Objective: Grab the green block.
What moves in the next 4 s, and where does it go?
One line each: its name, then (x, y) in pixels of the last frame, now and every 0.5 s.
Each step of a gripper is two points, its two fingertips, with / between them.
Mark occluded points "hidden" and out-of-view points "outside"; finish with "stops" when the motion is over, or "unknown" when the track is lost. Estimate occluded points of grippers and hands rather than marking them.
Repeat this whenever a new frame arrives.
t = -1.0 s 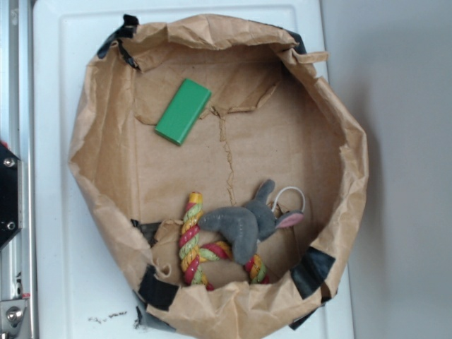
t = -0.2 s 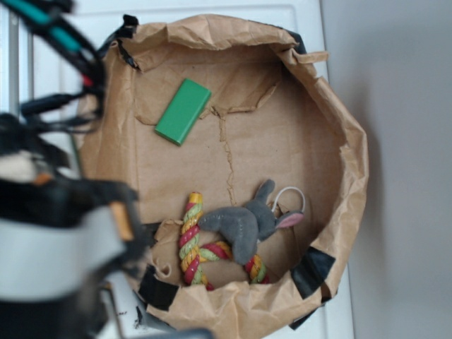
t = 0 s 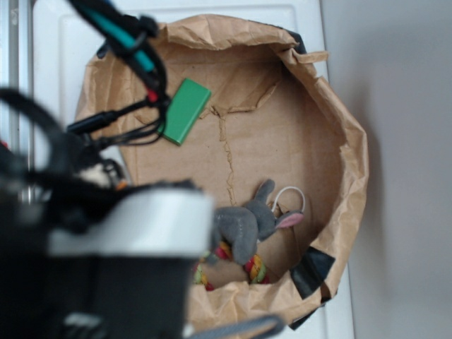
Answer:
robot gripper: (155, 261)/(107, 189) (243, 244)/(195, 180) (244, 223)/(198, 163) (242, 175)/(200, 126) (220, 137)/(181, 94) (208, 123)/(170, 83) (209, 127)/(172, 90) (209, 129)/(174, 95) (208, 131)/(177, 101)

